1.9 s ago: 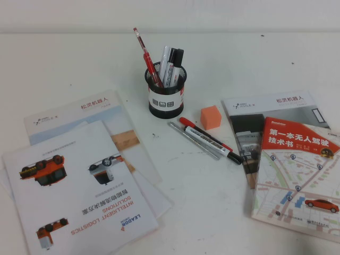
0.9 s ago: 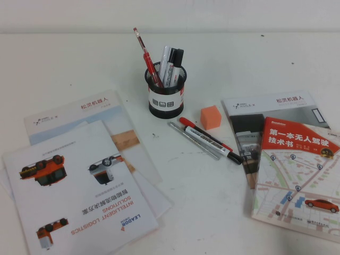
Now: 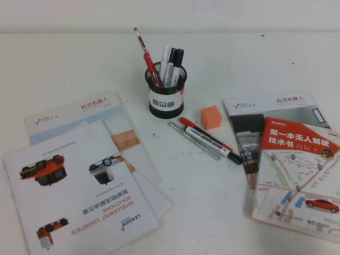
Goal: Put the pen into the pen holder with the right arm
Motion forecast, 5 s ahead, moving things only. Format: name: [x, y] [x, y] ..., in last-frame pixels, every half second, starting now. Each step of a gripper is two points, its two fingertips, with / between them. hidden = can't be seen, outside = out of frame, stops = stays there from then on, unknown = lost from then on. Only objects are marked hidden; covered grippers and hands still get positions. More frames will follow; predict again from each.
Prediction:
silver pen: [194, 141] [194, 141] [194, 141] [194, 141] [194, 141] [194, 141] [190, 144] [187, 146] [182, 138] [171, 90] [160, 42]
black robot gripper: outside outside [291, 120]/[282, 107] [254, 130]/[252, 119] [216, 140]/[223, 130] [186, 150]/[198, 141] [186, 154]/[197, 147] [186, 159]/[196, 152] [185, 155]/[192, 149] [175, 116]/[183, 109] [165, 76]/[173, 70]

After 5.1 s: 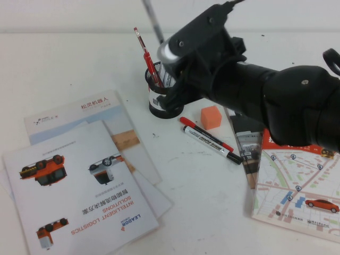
silver pen: [158, 32] [150, 42] [142, 53] [155, 43] [167, 34] [165, 48] [159, 67] [157, 75] stops
black robot gripper: [163, 68]/[171, 62] [155, 75]/[163, 70] [148, 83]/[154, 79] [155, 67]/[162, 62] [163, 51]/[170, 46] [175, 48]/[182, 32] [189, 47]/[195, 18] outside outside outside outside

